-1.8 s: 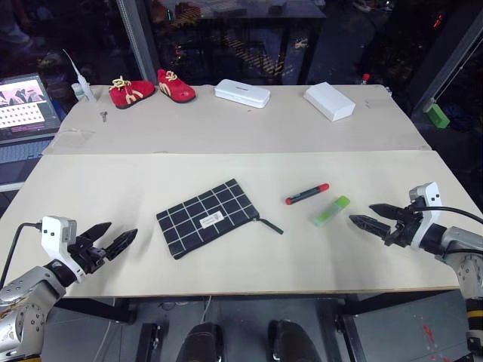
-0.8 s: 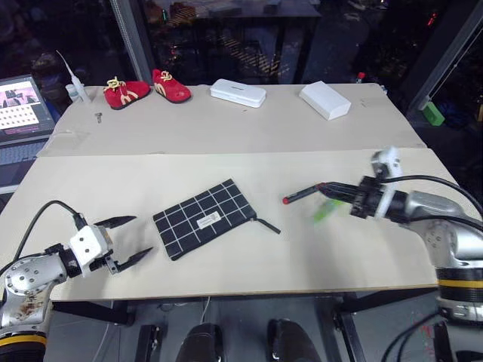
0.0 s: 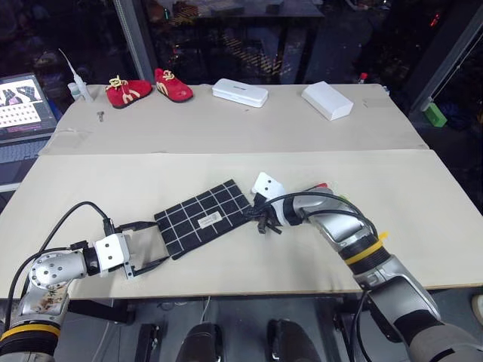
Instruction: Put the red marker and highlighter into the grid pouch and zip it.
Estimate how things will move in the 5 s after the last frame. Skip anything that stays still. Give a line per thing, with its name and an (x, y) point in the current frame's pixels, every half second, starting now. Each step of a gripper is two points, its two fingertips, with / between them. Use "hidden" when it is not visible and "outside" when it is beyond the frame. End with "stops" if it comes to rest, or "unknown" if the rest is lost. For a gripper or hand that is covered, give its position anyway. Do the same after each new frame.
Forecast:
black grid pouch: (208, 218) (207, 219) (209, 217) (211, 214) (213, 212) (214, 211) (216, 210) (216, 208) (217, 206) (221, 204) (223, 204)
left gripper: (159, 222)/(170, 256) (172, 223)/(181, 259) (183, 226)/(190, 249) (194, 228)/(199, 240) (202, 228)/(206, 232) (206, 226)/(209, 230) (207, 225)/(210, 229) (206, 222)/(210, 226) (207, 218)/(210, 223) stops
right gripper: (245, 209)/(241, 213) (244, 210)/(241, 214) (244, 208)/(240, 212) (243, 206)/(240, 211) (260, 202)/(253, 209) (280, 199)/(271, 209) (269, 201)/(264, 209) (259, 205)/(257, 209) (243, 212)/(240, 217) (229, 217)/(225, 222) (250, 213)/(246, 218)

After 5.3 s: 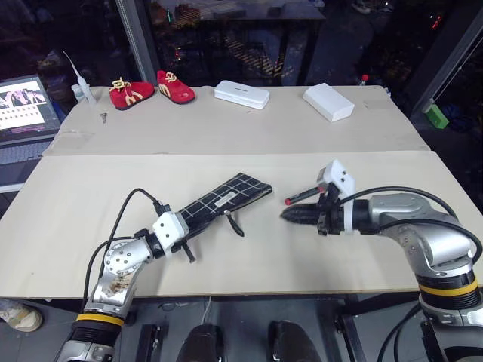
green highlighter: hidden (331, 210) (331, 210) (331, 210) (331, 210) (333, 209) (337, 205) (328, 183) (275, 198) (276, 193) (279, 191)
left gripper: (209, 215)/(212, 220) (209, 212)/(212, 218) (211, 211)/(214, 216) (211, 211)/(215, 216) (210, 212)/(213, 217) (208, 211)/(212, 216) (206, 208)/(210, 214) (205, 205)/(209, 210) (205, 203)/(208, 208) (208, 209)/(212, 214) (209, 210)/(213, 215)
right gripper: (284, 211)/(280, 216) (313, 198)/(303, 201) (332, 203)/(315, 204) (346, 208)/(327, 208) (339, 211)/(319, 213) (338, 211)/(321, 213) (342, 208)/(328, 210) (335, 182)/(325, 188) (281, 189)/(281, 204) (282, 185)/(281, 200) (284, 184)/(284, 198)

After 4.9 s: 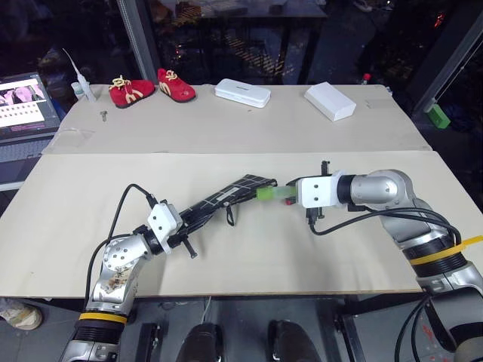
red and black marker: (307, 194) (307, 194) hidden hidden hidden (307, 194) (307, 195) (309, 198) (312, 198) (307, 195) (273, 194)
green highlighter: (280, 192) (275, 187) (263, 189) (232, 206) (234, 199) (236, 193) (238, 194) (238, 194) (237, 193) (240, 194) (244, 194)
right gripper: (285, 185)/(285, 199) (281, 179)/(280, 194) (263, 181)/(263, 195) (230, 198)/(231, 213) (270, 185)/(264, 206) (307, 179)/(298, 204) (304, 185)/(296, 207) (302, 189)/(296, 207) (303, 191)/(299, 202) (294, 188)/(292, 198) (259, 188)/(258, 197)

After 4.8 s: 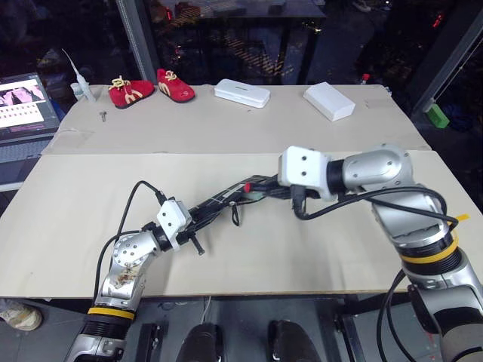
red and black marker: (275, 190) (270, 201) hidden hidden (220, 205) (226, 202) (230, 199) hidden hidden hidden hidden
right gripper: (260, 183)/(259, 193) (257, 195)/(257, 204) (242, 196)/(242, 205) (226, 197)/(227, 206) (227, 187)/(228, 207) (263, 194)/(263, 221) (259, 207)/(251, 227) (234, 207)/(227, 219) (238, 204)/(234, 210) (261, 199)/(256, 203) (278, 199)/(271, 211)

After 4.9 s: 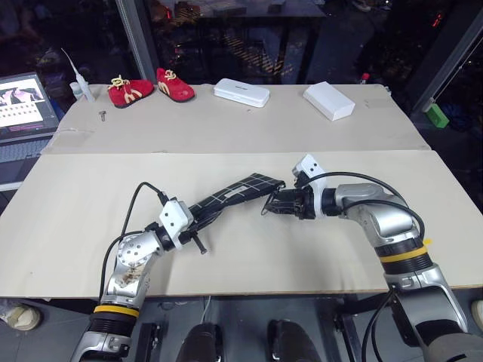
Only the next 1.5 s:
black grid pouch: (235, 196) (252, 207) (261, 216) (257, 223)
left gripper: (217, 206)/(221, 211) (228, 211)/(231, 216) (222, 204)/(230, 212) (191, 179)/(213, 194)
right gripper: (271, 197)/(264, 207) (307, 208)/(299, 226) (333, 211)/(322, 232) (341, 200)/(328, 219)

